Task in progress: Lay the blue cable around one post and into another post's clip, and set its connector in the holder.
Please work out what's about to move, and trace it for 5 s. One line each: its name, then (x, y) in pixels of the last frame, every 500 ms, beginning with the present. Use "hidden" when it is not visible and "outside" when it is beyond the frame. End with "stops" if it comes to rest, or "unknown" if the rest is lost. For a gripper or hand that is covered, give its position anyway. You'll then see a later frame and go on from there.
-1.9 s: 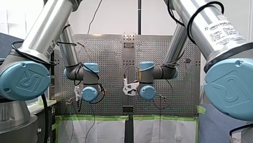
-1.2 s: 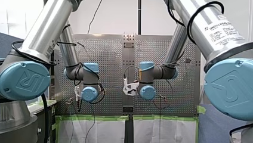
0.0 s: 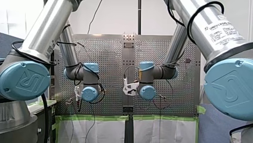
blue cable with connector: (96, 100) (96, 100) (96, 100) (96, 102) (96, 103) (96, 103) (96, 101) (96, 98) (97, 94) (96, 85) (93, 77)
robot's left gripper: (99, 87) (99, 87) (99, 87) (99, 89) (99, 92) (99, 92) (99, 92) (99, 87) (100, 75) (98, 61) (92, 52)
robot's right gripper: (137, 85) (137, 85) (137, 85) (136, 87) (136, 94) (136, 94) (136, 94) (130, 84) (136, 76) (142, 64) (141, 46)

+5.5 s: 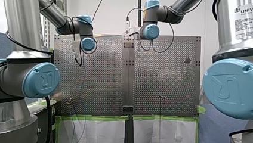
blue cable with connector: (88, 70) (83, 65) (78, 63) (75, 66) (72, 67) (71, 69) (71, 71) (72, 72) (72, 72) stops
robot's left gripper: (86, 42) (80, 27) (76, 26) (73, 33) (70, 32) (71, 35) (71, 38) (70, 39) (70, 43) (74, 48) (74, 50)
robot's right gripper: (136, 35) (124, 36) (122, 33) (120, 32) (119, 32) (117, 34) (116, 34) (115, 36) (117, 42) (121, 42) (124, 43)

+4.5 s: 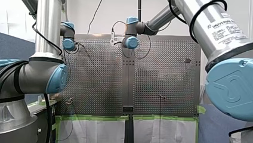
blue cable with connector: (73, 73) (74, 73) (74, 74) (75, 74) (76, 73) (78, 73) (81, 73) (84, 73) (86, 74) (89, 74) (91, 75)
robot's left gripper: (74, 48) (74, 50) (73, 53) (74, 55) (74, 55) (74, 58) (75, 58) (75, 58) (76, 61) stops
robot's right gripper: (121, 42) (124, 43) (125, 45) (125, 48) (126, 49) (131, 56) (140, 62) (150, 67) (162, 72) (175, 76) (179, 84)

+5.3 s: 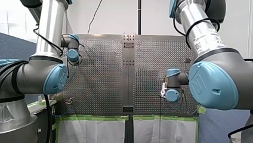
blue cable with connector: (92, 75) (96, 77) (100, 78) (101, 77) stops
robot's left gripper: (76, 61) (76, 61) (76, 61) (76, 61) (76, 61) (76, 61) (76, 62) (71, 61) (69, 58) (70, 47) (68, 31)
robot's right gripper: (181, 93) (188, 107) (193, 110) (197, 104) (189, 100) (185, 98) (181, 100) (176, 100) stops

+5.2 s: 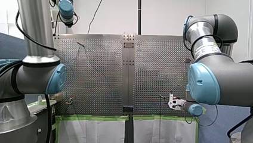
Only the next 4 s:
robot's left gripper: (69, 23) (75, 27) (76, 35) (75, 33) (72, 32) (69, 31) (69, 31) (69, 31) (71, 33)

